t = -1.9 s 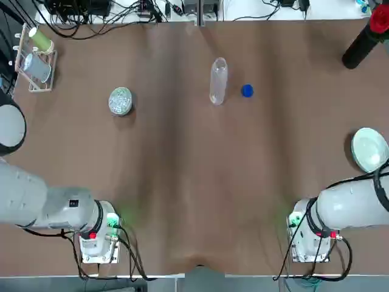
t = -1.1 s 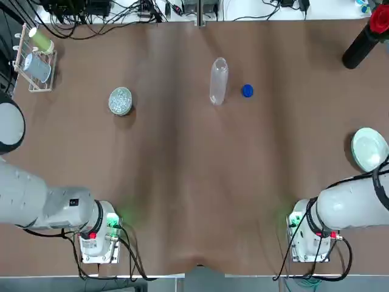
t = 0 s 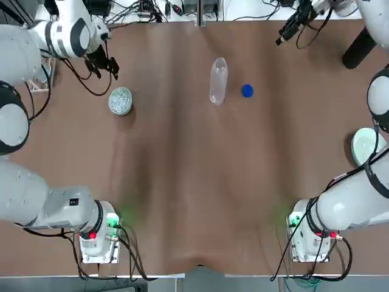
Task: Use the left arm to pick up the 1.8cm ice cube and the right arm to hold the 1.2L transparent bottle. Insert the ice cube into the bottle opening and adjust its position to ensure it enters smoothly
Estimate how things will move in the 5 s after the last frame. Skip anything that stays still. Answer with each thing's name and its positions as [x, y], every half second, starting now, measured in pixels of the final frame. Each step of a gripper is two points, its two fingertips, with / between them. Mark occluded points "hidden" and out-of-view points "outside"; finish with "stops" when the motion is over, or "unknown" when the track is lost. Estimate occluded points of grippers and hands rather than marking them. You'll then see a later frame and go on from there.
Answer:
left gripper: [100, 78]/[117, 79] [106, 88]/[122, 89] [110, 94]/[125, 95] [112, 97]/[127, 98] [112, 99]/[128, 100] [113, 100]/[128, 101] [115, 101]/[126, 101] [117, 101]/[125, 101] [118, 100]/[123, 101] [118, 99]/[123, 100] [117, 97]/[122, 98]
right gripper: [280, 32]/[277, 44] [266, 46]/[266, 61] [247, 64]/[249, 81] [237, 72]/[239, 90] [232, 74]/[234, 92] [227, 75]/[229, 94] [224, 74]/[225, 93] [222, 75]/[223, 94] [221, 76]/[221, 95] [220, 78]/[221, 97] [219, 79]/[220, 97]

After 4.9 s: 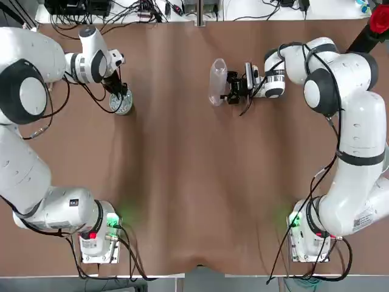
small clear ice cube: [120, 99] [119, 94] [116, 87] [114, 80] [113, 74] [111, 70] [110, 69] stops
left gripper: [117, 98]/[122, 99] [116, 93]/[121, 94] [114, 87]/[119, 87] [112, 81]/[117, 81] [110, 75]/[115, 75] [109, 71]/[114, 72] [108, 70]/[113, 70] stops

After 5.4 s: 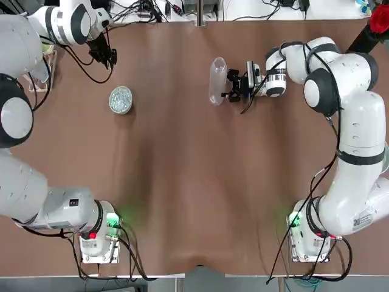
small clear ice cube: [109, 67] [110, 69] [112, 68] [121, 59] [138, 51] [157, 44] [178, 47] [197, 49] [209, 53] [218, 57] [219, 61]
left gripper: [107, 68]/[112, 68] [108, 71]/[112, 71] [110, 69]/[115, 69] [119, 60]/[124, 60] [136, 52]/[141, 52] [155, 46]/[160, 46] [175, 48]/[181, 47] [195, 50]/[200, 50] [207, 55]/[212, 55] [216, 59]/[221, 59] [217, 62]/[222, 61]

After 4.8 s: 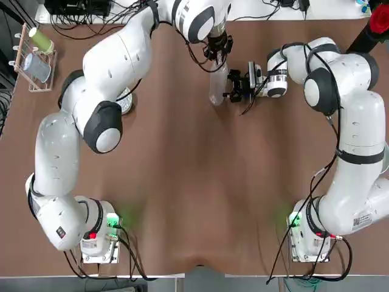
small clear ice cube: [219, 60] [219, 61] [220, 62] [220, 64] [217, 90] [215, 100] stops
left gripper: [217, 61]/[222, 61] [217, 62]/[222, 62] [217, 64]/[223, 63] [217, 65]/[223, 64] [213, 65]/[226, 62] [210, 64]/[230, 59] [203, 56]/[223, 51] [183, 42]/[204, 38] [161, 30]/[181, 27] [138, 23]/[157, 21] [113, 24]/[132, 23]
right gripper: [221, 78]/[222, 95] [222, 78]/[223, 95] [222, 78]/[223, 96] [221, 79]/[223, 97] [221, 80]/[222, 97] [221, 79]/[222, 97] [224, 78]/[225, 97] [234, 74]/[237, 92] [251, 63]/[256, 79] [269, 51]/[274, 65] [288, 37]/[291, 48]

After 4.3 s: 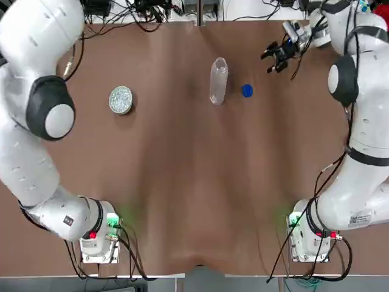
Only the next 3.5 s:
left gripper: [148, 23]/[167, 21] [123, 24]/[142, 22] [99, 25]/[117, 24] [74, 26]/[92, 25] [69, 25]/[88, 25] [65, 24]/[84, 24] stops
right gripper: [261, 57]/[267, 71] [280, 43]/[284, 55] [300, 28]/[301, 38] [320, 13]/[317, 21] outside outside outside outside

